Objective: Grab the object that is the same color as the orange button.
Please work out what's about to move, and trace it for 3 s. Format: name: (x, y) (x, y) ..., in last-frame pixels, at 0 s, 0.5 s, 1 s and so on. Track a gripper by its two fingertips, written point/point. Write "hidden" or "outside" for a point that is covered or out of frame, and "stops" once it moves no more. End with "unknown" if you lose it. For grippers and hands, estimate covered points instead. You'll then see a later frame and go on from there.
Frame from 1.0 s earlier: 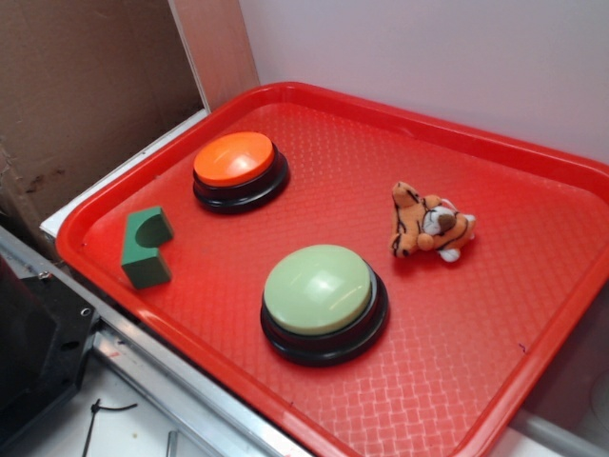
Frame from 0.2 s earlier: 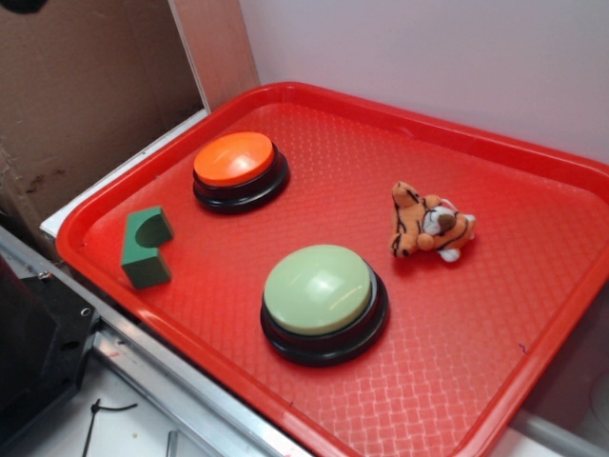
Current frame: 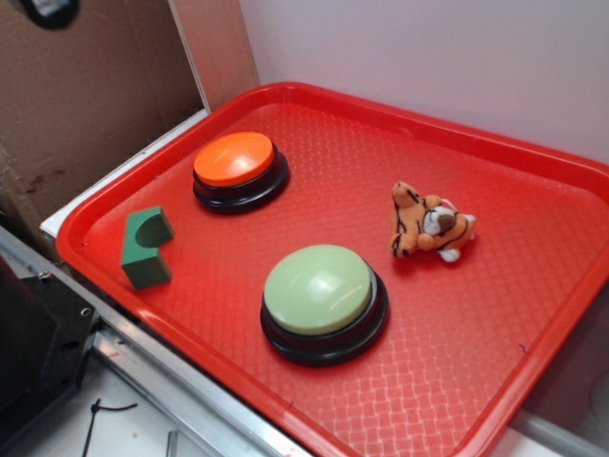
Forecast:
orange plush tiger: (429, 225) (429, 225) (429, 225) (429, 225) (430, 228) (408, 199) (291, 84)
robot's right gripper: outside/(84, 18) (242, 59)/(257, 102) (351, 139)/(363, 191) (406, 184)/(423, 239) (422, 214)/(438, 264) (395, 207)/(409, 235) (274, 84)/(296, 98)

